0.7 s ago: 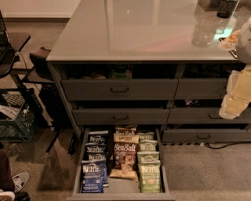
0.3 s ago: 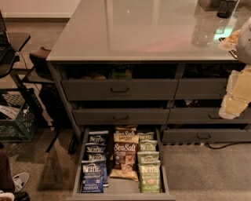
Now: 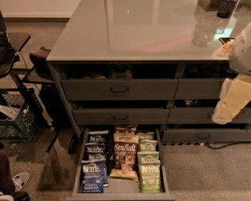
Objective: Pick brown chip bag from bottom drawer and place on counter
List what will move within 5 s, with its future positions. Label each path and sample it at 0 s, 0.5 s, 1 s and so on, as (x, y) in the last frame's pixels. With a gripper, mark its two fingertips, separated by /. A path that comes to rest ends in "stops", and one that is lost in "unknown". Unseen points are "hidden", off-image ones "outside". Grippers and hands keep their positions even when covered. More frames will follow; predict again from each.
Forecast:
robot gripper with yellow fingers: (213, 54)/(216, 121) (195, 82)/(194, 136) (184, 102)/(175, 147) (169, 115)/(160, 155) (160, 120)/(151, 159) (155, 123)/(147, 160) (152, 128)/(143, 162) (148, 132)/(139, 163) (144, 134)/(136, 164) (142, 136)/(135, 165) (138, 140)/(131, 167)

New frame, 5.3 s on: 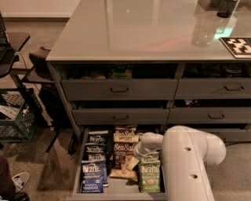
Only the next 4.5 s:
brown sea salt chip bag: (125, 157) (125, 157) (125, 157) (125, 159) (124, 160) (128, 156) (130, 149) (135, 141) (140, 132) (137, 126)
robot gripper with yellow fingers: (136, 142)/(129, 169) (132, 144)/(126, 170) (131, 144)/(125, 170) (130, 149)/(125, 168) (129, 151)/(124, 167) (133, 149)/(129, 161) (137, 144)/(132, 154) (142, 136)/(137, 147) (147, 128)/(142, 140) (146, 122)/(140, 135)

